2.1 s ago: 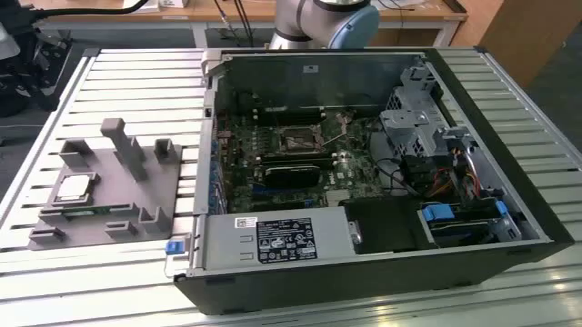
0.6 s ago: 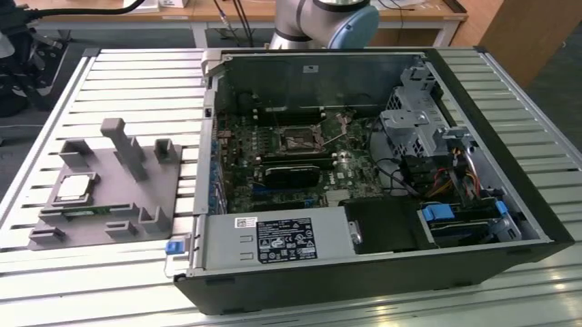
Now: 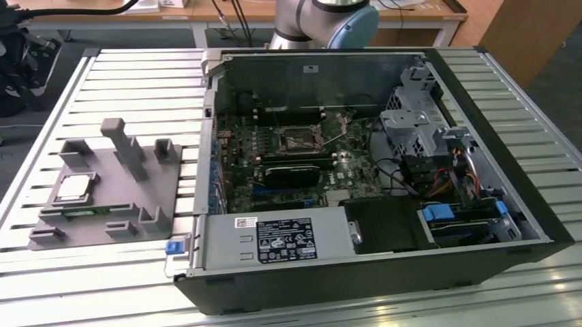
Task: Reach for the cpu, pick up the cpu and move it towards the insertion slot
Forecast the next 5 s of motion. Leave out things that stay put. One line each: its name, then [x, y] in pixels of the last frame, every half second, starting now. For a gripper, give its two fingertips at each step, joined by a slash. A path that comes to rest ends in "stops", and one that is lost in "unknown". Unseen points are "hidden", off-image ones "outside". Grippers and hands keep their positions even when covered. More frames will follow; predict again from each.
black robot gripper: [34, 110]/[40, 109] [30, 110]/[37, 109] [27, 110]/[33, 109] [23, 111]/[29, 110] [19, 112]/[25, 111] [15, 113]/[22, 112] [14, 113]/[20, 112] [14, 116]/[20, 115] [15, 118]/[21, 117] stops

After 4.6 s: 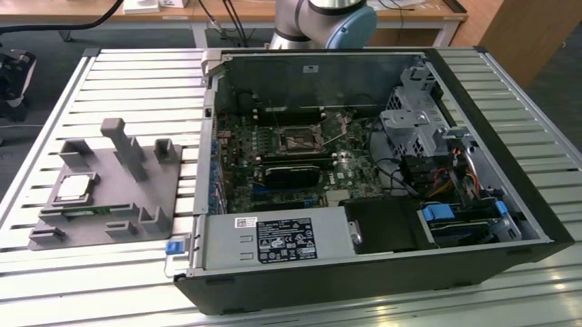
black robot gripper: [16, 120]/[23, 119] [17, 121]/[24, 120] [18, 122]/[24, 121] [19, 124]/[25, 123] [20, 126]/[27, 125] [22, 128]/[28, 127] [22, 130]/[33, 129] [20, 133]/[38, 132] [17, 135]/[45, 134] [10, 137]/[54, 135] [5, 138]/[59, 136]

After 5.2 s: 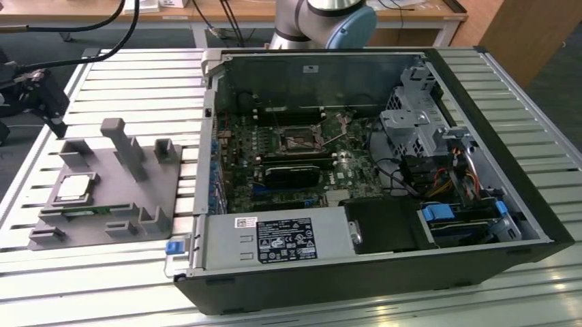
black robot gripper: [3, 139]/[61, 136] [4, 140]/[63, 138] [6, 142]/[64, 140] [8, 144]/[66, 141] [9, 146]/[67, 143] [11, 148]/[69, 144] [13, 150]/[71, 146] [15, 153]/[72, 149] [17, 155]/[74, 152] [20, 159]/[75, 155] [22, 162]/[76, 159]

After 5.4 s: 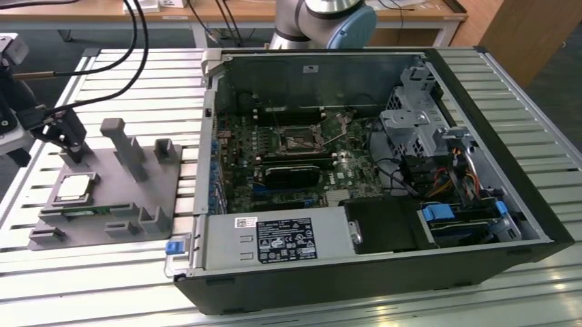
black robot gripper: [24, 164]/[77, 162] [26, 168]/[79, 165] [27, 171]/[81, 168] [28, 174]/[82, 172] [30, 177]/[84, 174] [32, 180]/[85, 176] [35, 182]/[87, 179] [37, 185]/[88, 181] [41, 187]/[89, 184] [45, 190]/[90, 187] [49, 192]/[90, 189]

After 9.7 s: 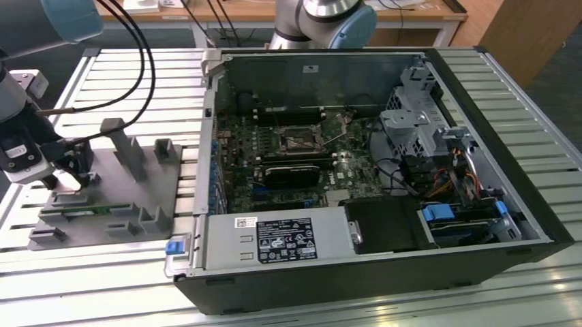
silver square CPU: [67, 181] [67, 180] [66, 179] [65, 178] [65, 178] [64, 177] [63, 176] [61, 174] [58, 171] [56, 169] [53, 166]
black robot gripper: [51, 188]/[85, 185] [50, 187]/[85, 185] [50, 186]/[84, 184] [49, 185]/[84, 182] [48, 185]/[83, 182] [48, 184]/[82, 181] [47, 183]/[81, 180] [45, 182]/[80, 179] [41, 178]/[77, 176] [39, 176]/[74, 173] [36, 173]/[72, 171]

